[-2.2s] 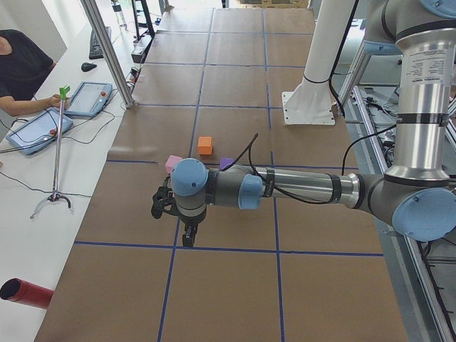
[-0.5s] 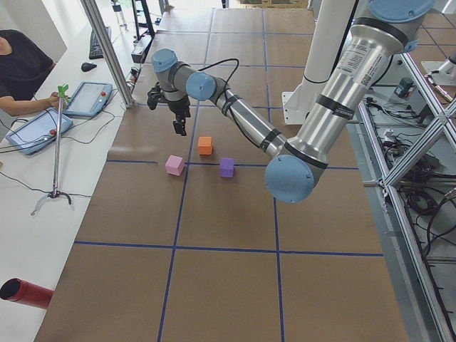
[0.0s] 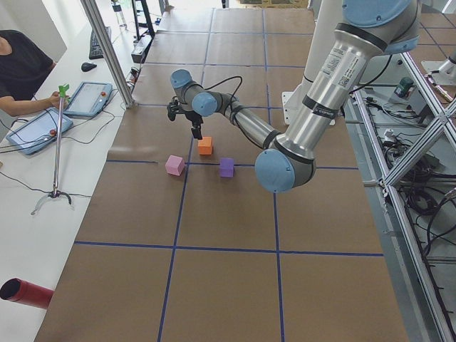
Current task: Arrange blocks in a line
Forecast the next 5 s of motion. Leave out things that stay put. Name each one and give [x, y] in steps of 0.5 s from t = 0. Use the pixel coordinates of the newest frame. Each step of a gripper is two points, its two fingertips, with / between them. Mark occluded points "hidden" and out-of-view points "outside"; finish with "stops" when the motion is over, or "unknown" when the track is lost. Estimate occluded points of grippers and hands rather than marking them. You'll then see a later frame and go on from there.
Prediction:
orange block: [205, 145] [205, 145] [205, 145] [205, 145] [205, 145] [205, 145] [200, 135] [201, 137] [202, 139] [200, 148] [199, 158]
robot's left gripper: [200, 138]/[201, 123] [202, 145]/[202, 131] [204, 148]/[205, 134] [206, 151]/[207, 137] [206, 153]/[206, 139] [206, 152]/[206, 140] [201, 145]/[201, 136] [201, 130]/[202, 121] [201, 144]/[204, 135] [203, 164]/[206, 153] [197, 167]/[199, 157]

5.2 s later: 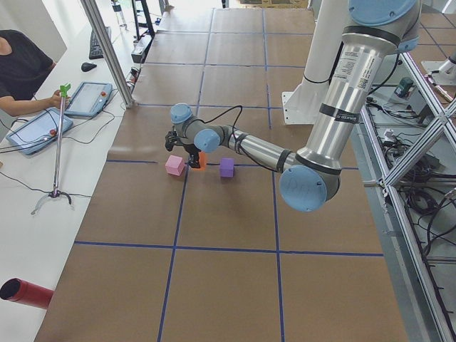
robot's left gripper: [198, 168]/[200, 157] [199, 172]/[201, 162] [199, 175]/[202, 165] [200, 175]/[202, 164] [200, 175]/[202, 160] [197, 169]/[200, 153] [185, 161]/[190, 145] [178, 190]/[188, 170] [196, 245]/[207, 222] [199, 254]/[209, 229] [195, 242]/[203, 218]

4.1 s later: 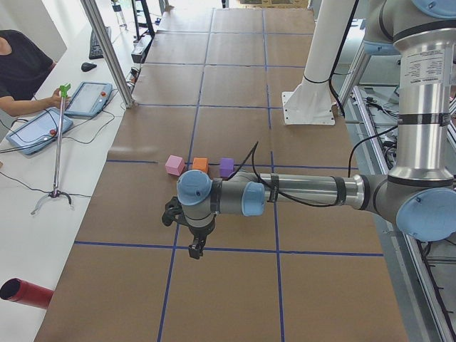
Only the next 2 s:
robot's left gripper: [199, 250]/[209, 226] [198, 252]/[207, 227] [195, 242]/[203, 217] stops

